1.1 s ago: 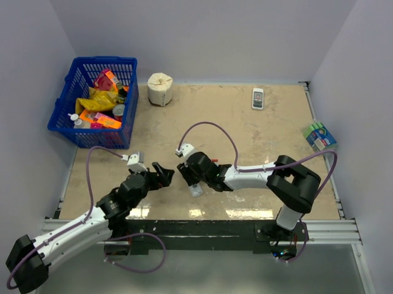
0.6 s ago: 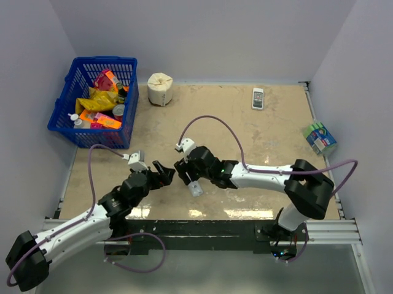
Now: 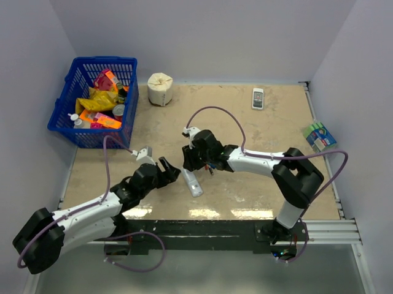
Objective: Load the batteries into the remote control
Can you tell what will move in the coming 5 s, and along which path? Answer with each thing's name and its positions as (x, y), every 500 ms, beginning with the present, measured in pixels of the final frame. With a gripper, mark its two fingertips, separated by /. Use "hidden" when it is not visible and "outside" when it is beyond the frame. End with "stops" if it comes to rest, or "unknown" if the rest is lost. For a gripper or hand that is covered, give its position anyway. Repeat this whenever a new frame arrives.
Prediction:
robot's left gripper: (166, 175)/(179, 170) (171, 174)/(180, 170) (173, 175)/(181, 171) (175, 173)/(183, 169) (173, 171)/(182, 166) (174, 166)/(186, 161) (181, 170)/(189, 168) (167, 165)/(181, 161) (127, 131)/(150, 123) (58, 117)/(84, 104) (54, 117)/(81, 103)
robot's right gripper: (184, 166)/(189, 163) (186, 169)/(189, 168) (187, 169)/(189, 167) (186, 167)/(188, 166) (184, 161)/(189, 158) (202, 139)/(211, 136) (213, 140)/(222, 138) (204, 154)/(216, 149) (221, 133)/(242, 130) (276, 101)/(304, 109) (293, 101)/(321, 112)

